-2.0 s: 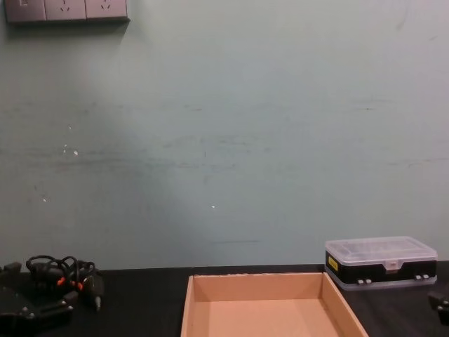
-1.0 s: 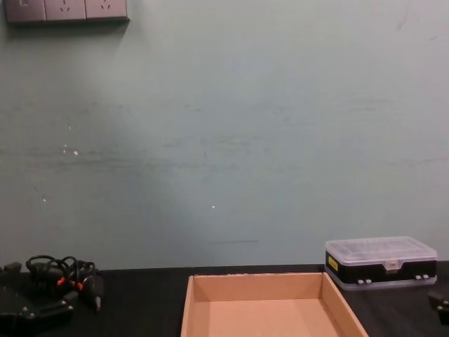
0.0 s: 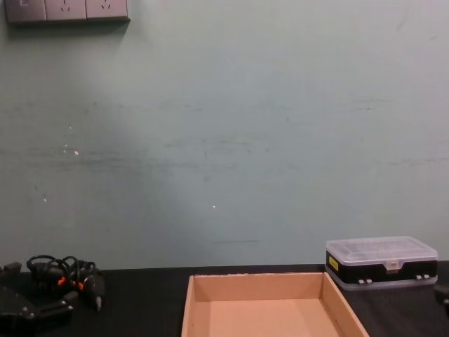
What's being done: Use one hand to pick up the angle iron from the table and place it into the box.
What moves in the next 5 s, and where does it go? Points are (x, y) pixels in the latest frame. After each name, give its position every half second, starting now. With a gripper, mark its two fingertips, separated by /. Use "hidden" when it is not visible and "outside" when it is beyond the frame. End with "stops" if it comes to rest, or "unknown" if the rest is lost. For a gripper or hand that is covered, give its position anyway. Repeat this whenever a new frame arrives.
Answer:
silver angle iron bracket: hidden hidden hidden hidden hidden hidden hidden hidden hidden (391, 313) (352, 255)
robot's right gripper: (441, 293)/outside outside (436, 319)/outside outside outside outside outside outside outside (374, 296)/(390, 276) (329, 254)/(344, 238)

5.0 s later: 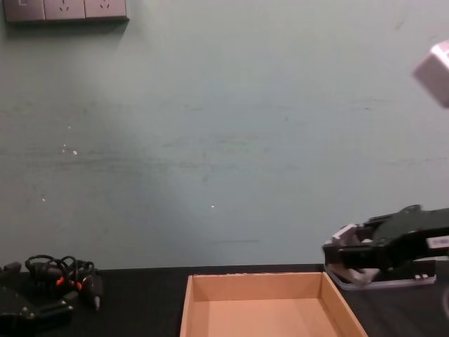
silver angle iron bracket: (352, 255) (330, 284) (321, 312) (321, 332) stops
robot's right gripper: (329, 254)/(344, 238) (307, 286)/(321, 271) (299, 314)/(312, 297) (301, 326)/(319, 302) (307, 297)/(337, 263) (327, 268)/(358, 235) (334, 317)/(361, 272) outside outside outside outside

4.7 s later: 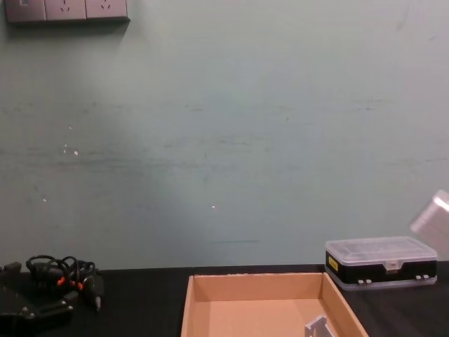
silver angle iron bracket: hidden hidden hidden hidden hidden (331, 306) (300, 276) (287, 297) (278, 315) (272, 323) (283, 328)
robot's right gripper: outside outside outside outside outside (338, 262)/(342, 257) (300, 258)/(303, 253) (285, 282)/(288, 278) (276, 299)/(279, 296) (269, 306)/(272, 302) (260, 314)/(273, 298)

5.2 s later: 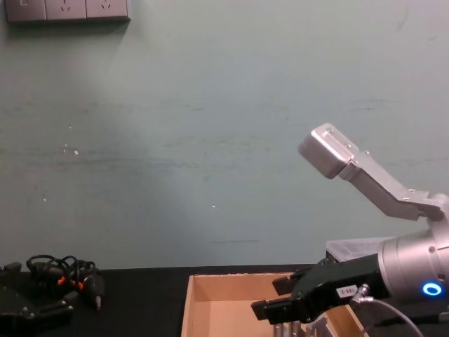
silver angle iron bracket: hidden hidden hidden hidden hidden hidden hidden hidden hidden (253, 306) (306, 261)
robot's right gripper: (258, 311)/(276, 289) (265, 309)/(291, 267) outside/(290, 295) outside outside outside outside outside outside (255, 322)/(262, 294) (332, 235)/(345, 216)

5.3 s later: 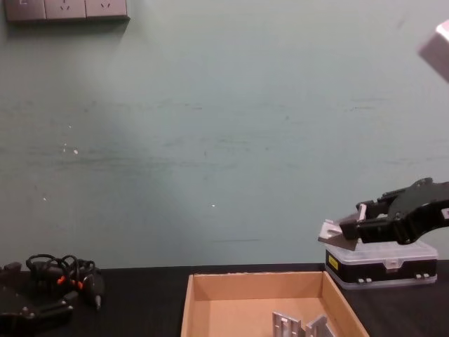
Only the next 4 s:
silver angle iron bracket: (344, 230) (328, 262) (318, 276) (311, 287) (309, 299) (310, 315) stops
robot's right gripper: (347, 230)/(361, 214) (329, 262)/(342, 246) (316, 279)/(328, 263) (310, 286)/(322, 270) (308, 294)/(319, 278) (305, 304)/(327, 274) (313, 268)/(344, 237) (371, 228)/(412, 196) (424, 254)/outside

